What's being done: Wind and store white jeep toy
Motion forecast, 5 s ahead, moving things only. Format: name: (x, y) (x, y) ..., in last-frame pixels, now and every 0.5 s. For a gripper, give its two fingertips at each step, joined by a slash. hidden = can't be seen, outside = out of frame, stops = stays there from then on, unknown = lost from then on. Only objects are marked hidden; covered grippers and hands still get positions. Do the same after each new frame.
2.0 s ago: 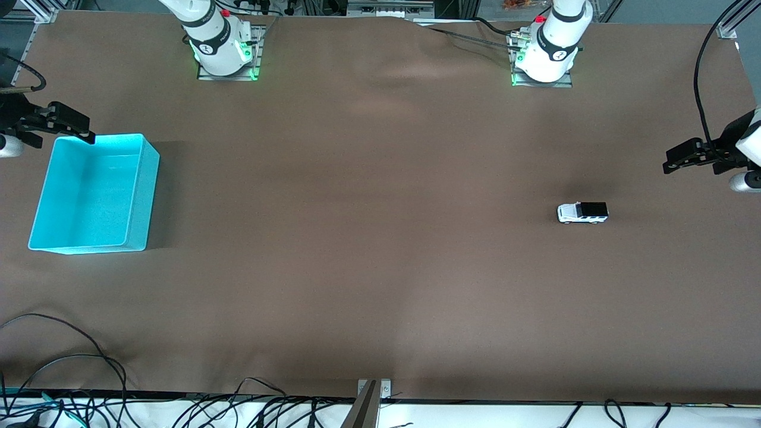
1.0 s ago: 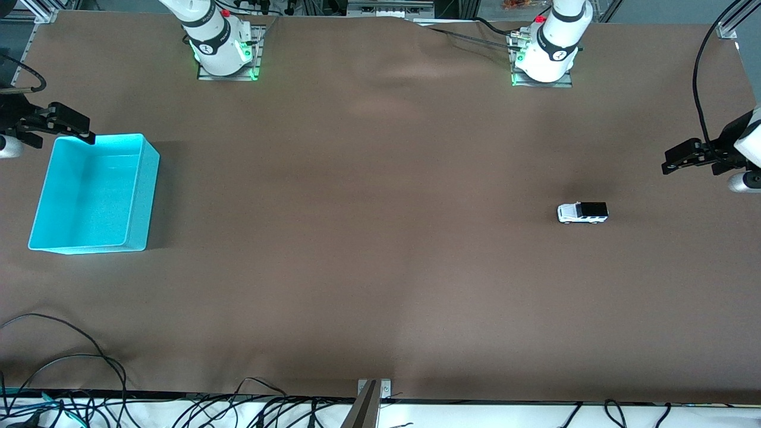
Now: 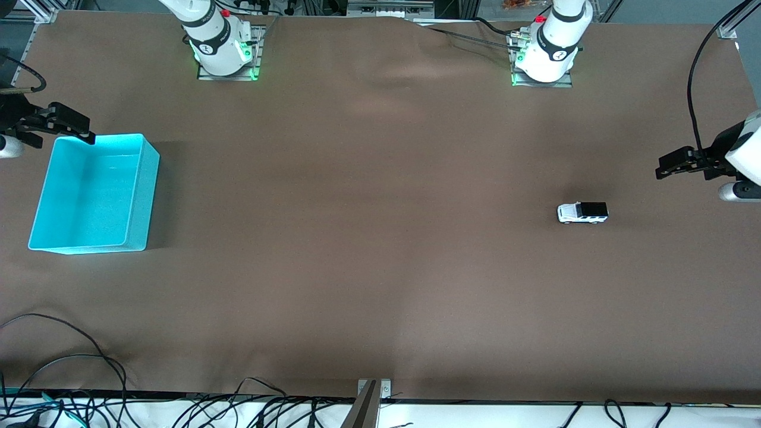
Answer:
white jeep toy: (583, 213) (583, 213) (583, 213) (583, 213) (583, 213) (583, 213) (583, 213) (583, 213) (581, 213) (569, 214) (549, 213)
robot's left gripper: (659, 174)/(704, 175) (655, 178)/(699, 178) (657, 186)/(695, 172) (656, 202)/(675, 168) (643, 219)/(643, 182) (626, 224)/(620, 189) (604, 221)/(597, 191) (597, 225)/(590, 195) (589, 220)/(585, 202) (576, 222)/(574, 206) (552, 219)/(551, 203)

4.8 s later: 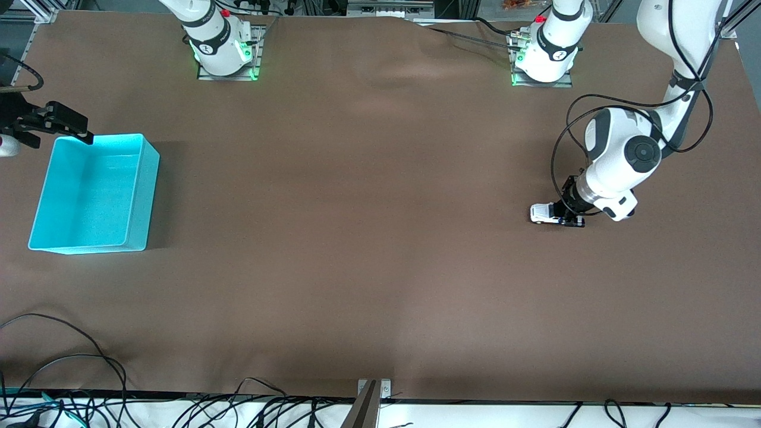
white jeep toy: (554, 214) (548, 212) (565, 213) (588, 214) (591, 214) (592, 214) (581, 214) (556, 211) (522, 208) (489, 204) (452, 201)
robot's left gripper: (560, 221)/(559, 206) (551, 218)/(549, 203) (573, 219)/(571, 204) (599, 221)/(597, 205) (601, 225)/(599, 202) (624, 236)/(619, 206) (646, 235)/(646, 201) (672, 230)/(686, 195) (691, 225)/(725, 200) (684, 210)/(727, 200) (688, 196)/(736, 194)

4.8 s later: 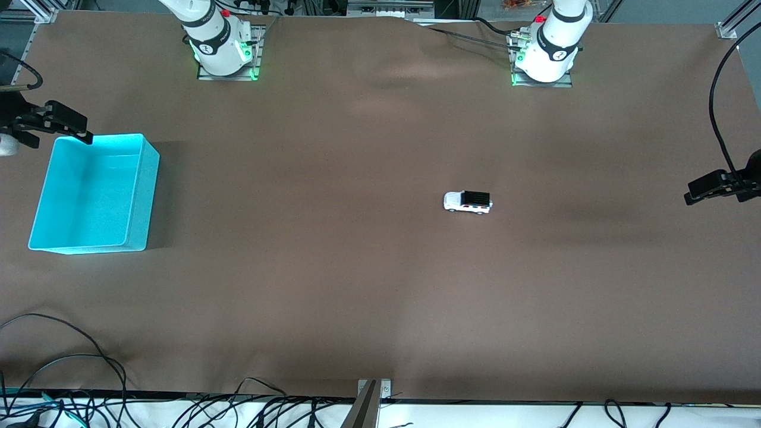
white jeep toy: (468, 202) (428, 199) (400, 196) (381, 194) (363, 193) stops
robot's left gripper: (688, 199)/(736, 197) (687, 194)/(735, 192) (685, 191)/(733, 189) (683, 190)/(731, 188) (683, 190)/(730, 188) (681, 190)/(728, 188) (678, 190)/(724, 189) (675, 193)/(721, 192) stops
robot's right gripper: (39, 143)/(88, 140) (37, 143)/(88, 140) (37, 143)/(88, 140) (37, 143)/(88, 140) (37, 143)/(88, 140) (38, 142)/(88, 140) (41, 144)/(90, 142) (75, 165)/(120, 161) (143, 175)/(182, 173) (203, 168)/(236, 179) (245, 169)/(271, 191)

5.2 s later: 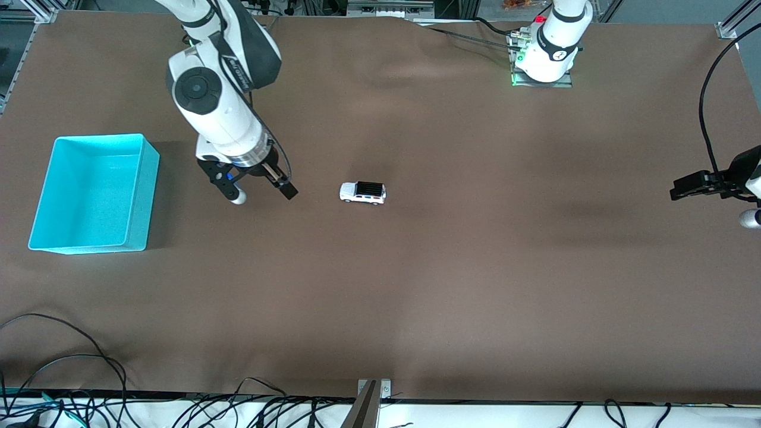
white jeep toy: (363, 193) (363, 193) (363, 193) (363, 193) (363, 193) (363, 193) (363, 193) (362, 193) (360, 194) (353, 197) (341, 201)
robot's right gripper: (267, 171)/(290, 196) (314, 173)/(329, 202) (328, 182)/(336, 212) (352, 180)/(352, 211) (361, 184)/(358, 215) (370, 176)/(368, 206) (366, 179)/(365, 209) (368, 176)/(367, 204) (362, 188)/(360, 204) (356, 192)/(354, 208) (349, 197)/(347, 215)

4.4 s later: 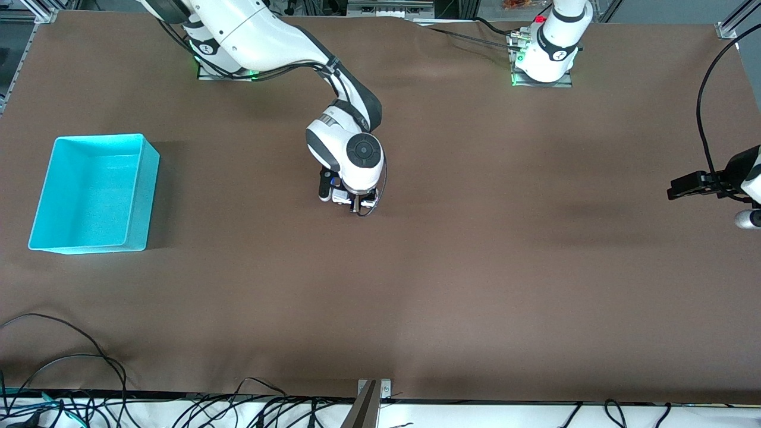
white jeep toy: (356, 196) (344, 201) (332, 205) (320, 209) (291, 212) (269, 213) (241, 193) (199, 170) (166, 163) (127, 163) (100, 166)
robot's right gripper: (356, 190)/(354, 206) (350, 197)/(348, 215) (344, 200)/(343, 218) (319, 203)/(321, 222) (288, 202)/(294, 221) (265, 204)/(273, 224) (235, 184)/(247, 201) (193, 164)/(207, 178) (158, 156)/(174, 166) (119, 158)/(136, 166) (85, 163)/(102, 170)

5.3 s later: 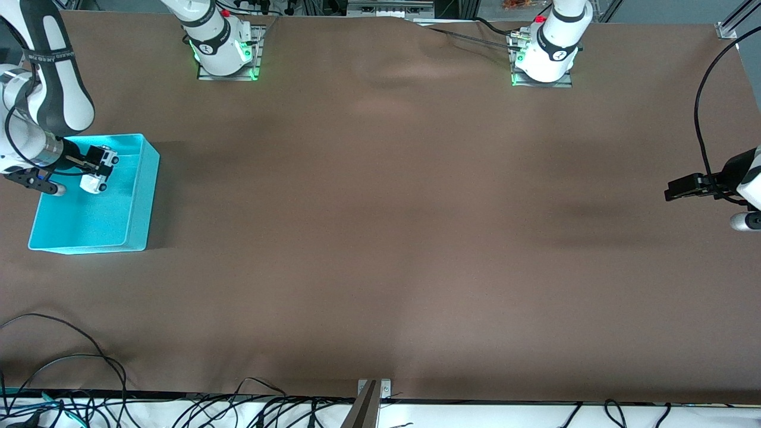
robot's left gripper: (668, 195)/(713, 194) (668, 195)/(713, 194) (668, 196)/(713, 194) (668, 196)/(713, 194) (668, 197)/(713, 195) (667, 199)/(711, 198) (676, 192)/(723, 193) (681, 191)/(729, 192) (685, 191)/(733, 192) (674, 191)/(722, 193) (675, 188)/(724, 190)
robot's right gripper: (90, 165)/(106, 172) (87, 166)/(103, 173) (84, 164)/(101, 170) (74, 166)/(104, 176) (57, 171)/(91, 180) (66, 171)/(102, 181) (48, 134)/(85, 145) (36, 113)/(75, 122) (68, 120)/(112, 127) (78, 127)/(124, 132) (78, 134)/(125, 138)

